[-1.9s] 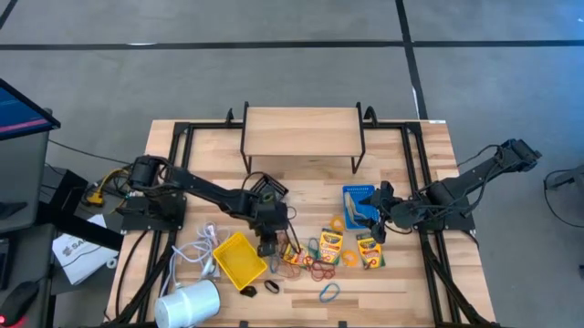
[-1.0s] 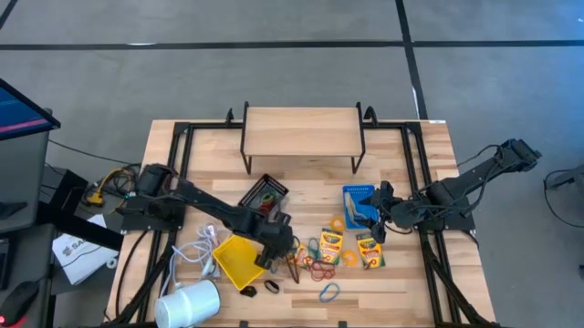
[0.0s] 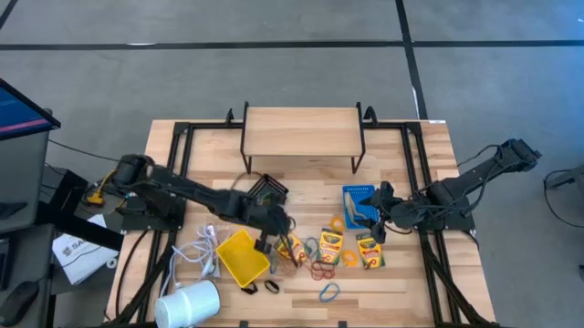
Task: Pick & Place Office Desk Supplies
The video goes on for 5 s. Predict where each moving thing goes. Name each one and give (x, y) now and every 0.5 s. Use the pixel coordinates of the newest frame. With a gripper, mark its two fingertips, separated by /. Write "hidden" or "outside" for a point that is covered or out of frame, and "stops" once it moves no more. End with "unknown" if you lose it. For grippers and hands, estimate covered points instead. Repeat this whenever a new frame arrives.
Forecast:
tan rubber band: (283, 250) (306, 200) (333, 202) (352, 213) (354, 213) (360, 207) (358, 210) (357, 209) (356, 209) (356, 209) hidden
tan rubber band: (287, 266) (287, 266) (287, 266) (287, 266) (287, 266) (287, 266) (287, 266) (286, 266) (284, 265) (283, 250) (297, 227)
robot's left gripper: (287, 227)/(287, 227) (306, 191)/(306, 191) (338, 197)/(338, 197) (354, 212)/(354, 212) (357, 210)/(355, 213) (324, 193)/(320, 207) (292, 211)/(289, 222) (282, 233)/(278, 244) (272, 241)/(268, 248) (279, 235)/(279, 235) (298, 210)/(297, 210)
robot's right gripper: (354, 220)/(358, 203) (352, 218)/(356, 201) (344, 210)/(348, 192) (343, 218)/(344, 198) (339, 213)/(339, 211) (357, 201)/(357, 201) (359, 209)/(363, 198) (353, 215)/(358, 198) (352, 216)/(357, 199) (351, 216)/(356, 199) (338, 215)/(342, 196)

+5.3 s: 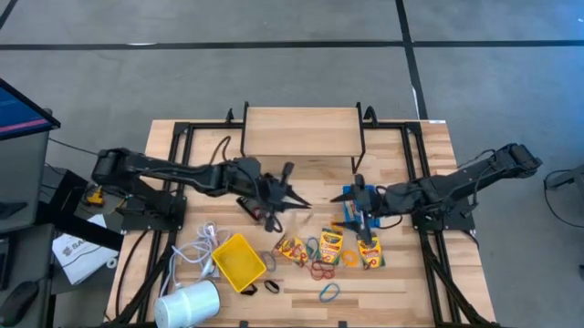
tan rubber band: (308, 217) (332, 220) (335, 214) (341, 203) (337, 206) (333, 209) (333, 215) (332, 219) (332, 221) (334, 221) (339, 212)
robot's left gripper: (312, 207)/(312, 208) (338, 217)/(337, 217) (316, 201)/(312, 210) (295, 210)/(292, 222) (293, 217)/(291, 228) (316, 201)/(317, 208) (329, 203)/(329, 212) (328, 215)/(326, 225) (333, 218)/(330, 228) (333, 222)/(332, 222) (339, 206)/(339, 206)
robot's right gripper: (332, 226)/(330, 204) (328, 224)/(326, 203) (337, 203)/(337, 203) (357, 199)/(358, 198) (365, 202)/(369, 194) (356, 205)/(361, 194) (355, 209)/(359, 198) (352, 208)/(357, 197) (351, 208)/(355, 197) (351, 209)/(356, 197) (353, 203)/(357, 192)

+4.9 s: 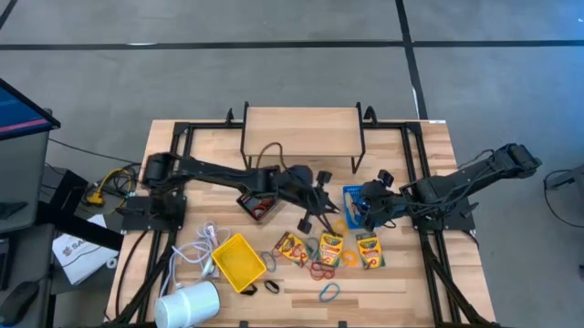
tan rubber band: (339, 214) (338, 205) (339, 213) (343, 216) (350, 205) (358, 187) (350, 199) stops
robot's left gripper: (340, 210)/(340, 210) (339, 200)/(339, 201) (338, 210)/(338, 210) (349, 215)/(349, 216) (343, 204)/(338, 213) (326, 202)/(319, 218) (301, 227)/(296, 238) (297, 237)/(293, 246) (295, 235)/(291, 244) (289, 232)/(286, 242) (287, 233)/(283, 246)
robot's right gripper: (352, 202)/(357, 191) (340, 213)/(343, 198) (334, 219)/(334, 202) (331, 213)/(332, 199) (334, 198)/(334, 197) (350, 193)/(350, 193) (354, 198)/(354, 198) (350, 203)/(356, 193) (346, 213)/(351, 200) (342, 228)/(346, 213) (343, 228)/(346, 213)

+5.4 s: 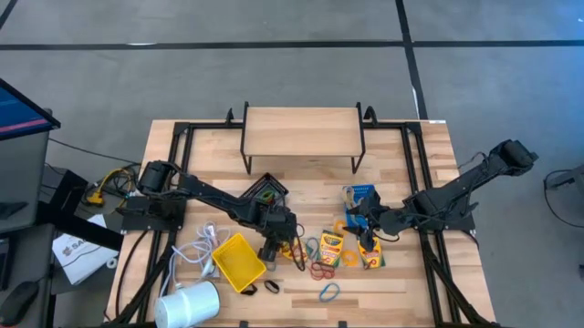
red rubber band: (298, 253) (300, 250) (309, 240) (328, 226) (329, 232) (330, 230) (332, 221) (342, 205) (360, 204) stops
robot's left gripper: (286, 238)/(283, 247) (295, 242)/(295, 242) (311, 227)/(310, 228) (327, 222)/(327, 222) (331, 226)/(331, 226) (332, 225)/(331, 227) (325, 214)/(319, 228) (305, 220)/(301, 230) (297, 216)/(296, 224) (302, 216)/(301, 224) (305, 216)/(304, 224)
robot's right gripper: (343, 228)/(346, 213) (342, 224)/(346, 210) (334, 227)/(336, 211) (329, 238)/(328, 221) (326, 232)/(326, 215) (326, 227)/(326, 226) (332, 214)/(332, 214) (347, 197)/(347, 197) (365, 193)/(365, 193) (372, 197)/(372, 197) (370, 204)/(373, 199)

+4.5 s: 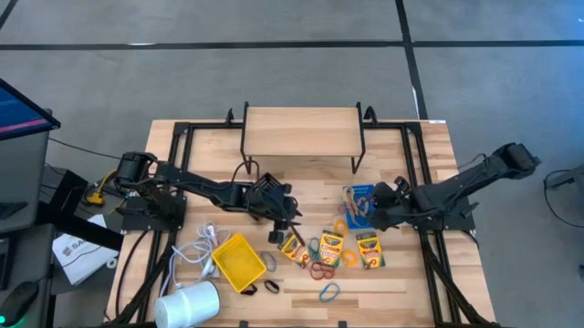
robot's left gripper: (302, 216)/(301, 224) (305, 216)/(304, 224) (306, 221)/(304, 228) (307, 227)/(305, 234) (308, 245)/(305, 252) (311, 232)/(312, 238) (308, 240)/(309, 245) (311, 236)/(313, 241) (313, 242)/(314, 248) (314, 247)/(315, 252) (314, 238)/(314, 238)
robot's right gripper: (372, 197)/(372, 197) (370, 204)/(373, 199) (367, 211)/(373, 201) (352, 221)/(356, 208) (350, 221)/(353, 208) (349, 221)/(352, 207) (349, 221)/(352, 207) (347, 222)/(350, 208) stops

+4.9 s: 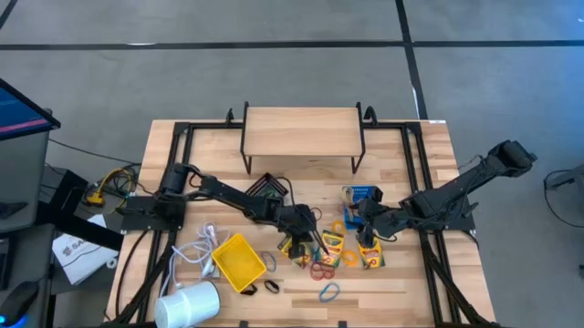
grey-blue rubber band: (267, 261) (267, 261) (267, 261) (267, 261) (269, 261) (269, 261) (275, 251) (298, 222) (317, 210) (324, 212) (326, 212)
robot's left gripper: (313, 239)/(313, 240) (312, 236)/(312, 237) (289, 240)/(285, 249) (281, 249)/(278, 258) (271, 252)/(268, 260) (270, 254)/(268, 260) (269, 249)/(269, 249) (307, 208)/(307, 208) (320, 202)/(320, 202) (326, 204)/(326, 204) (329, 206)/(329, 206)
robot's right gripper: (344, 221)/(348, 208) (346, 220)/(349, 207) (348, 220)/(352, 206) (348, 221)/(352, 207) (349, 221)/(353, 207) (350, 221)/(353, 207) (349, 220)/(353, 206) (336, 220)/(339, 205) (331, 216)/(332, 201) stops

